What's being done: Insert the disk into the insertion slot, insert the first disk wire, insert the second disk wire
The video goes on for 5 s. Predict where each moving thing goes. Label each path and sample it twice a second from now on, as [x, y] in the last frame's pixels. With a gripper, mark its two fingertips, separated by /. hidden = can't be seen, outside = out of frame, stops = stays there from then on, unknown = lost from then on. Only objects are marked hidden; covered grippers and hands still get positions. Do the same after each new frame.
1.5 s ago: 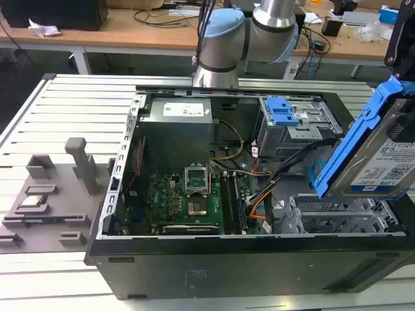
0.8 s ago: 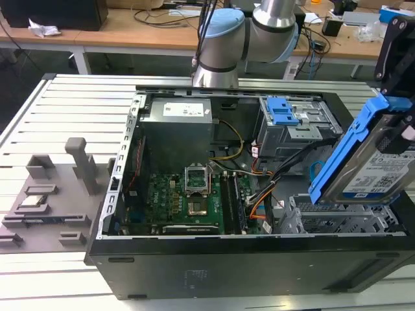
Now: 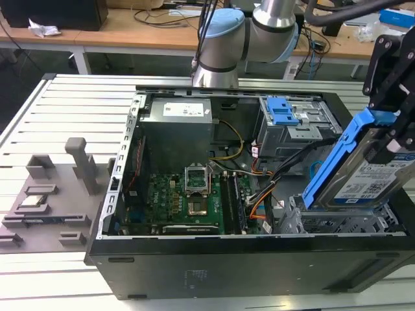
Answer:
hard disk in blue caddy: [368, 164] [364, 168] [359, 173] [354, 177] [349, 182] [346, 186] [343, 190] [339, 194] [333, 201] [325, 210] [317, 220]
black robot gripper: [372, 160]/[369, 150] [366, 165]/[364, 154] [361, 169]/[358, 159] [355, 174]/[353, 164] [350, 178]/[348, 168] [347, 182]/[345, 170] [344, 186]/[341, 171] [342, 190]/[338, 173] [340, 189]/[336, 174] [339, 186]/[335, 175] [338, 183]/[335, 175]

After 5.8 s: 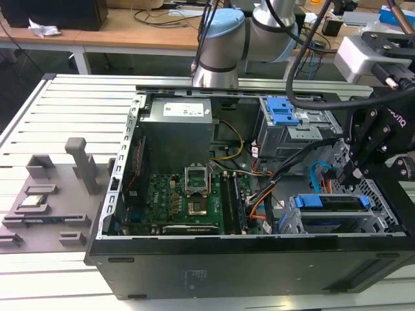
black robot gripper: [345, 183]/[341, 176] [347, 175]/[344, 169] [349, 171]/[344, 164] [348, 174]/[343, 166] [347, 178]/[341, 167] [347, 181]/[340, 168] [345, 182]/[338, 169] [340, 179]/[338, 173] [342, 183]/[339, 177] [344, 188]/[341, 182] [347, 194]/[344, 189]

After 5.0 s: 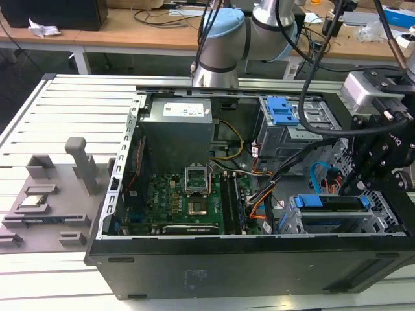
black robot gripper: [347, 194]/[344, 189] [347, 197]/[344, 191] [347, 198]/[343, 192] [346, 199]/[342, 193] [344, 200]/[341, 194] [348, 197]/[344, 188] [352, 190]/[346, 180] [354, 181]/[349, 170] [355, 183]/[349, 171] [357, 181]/[351, 169] [356, 179]/[351, 167]

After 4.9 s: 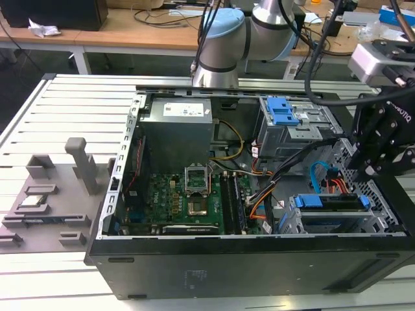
black robot gripper: [358, 179]/[352, 167] [351, 179]/[345, 167] [344, 178]/[338, 167] [336, 177]/[330, 168] [331, 178]/[327, 170] [331, 187]/[328, 181] [333, 192]/[330, 186] [334, 196]/[331, 190] [334, 197]/[331, 191] stops

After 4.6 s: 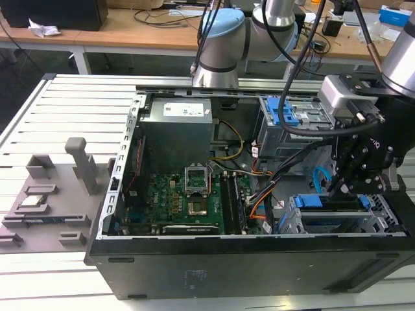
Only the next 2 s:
black robot gripper: [334, 198]/[331, 192] [334, 200]/[330, 191] [336, 198]/[331, 187] [339, 189]/[335, 180] [343, 181]/[338, 172]

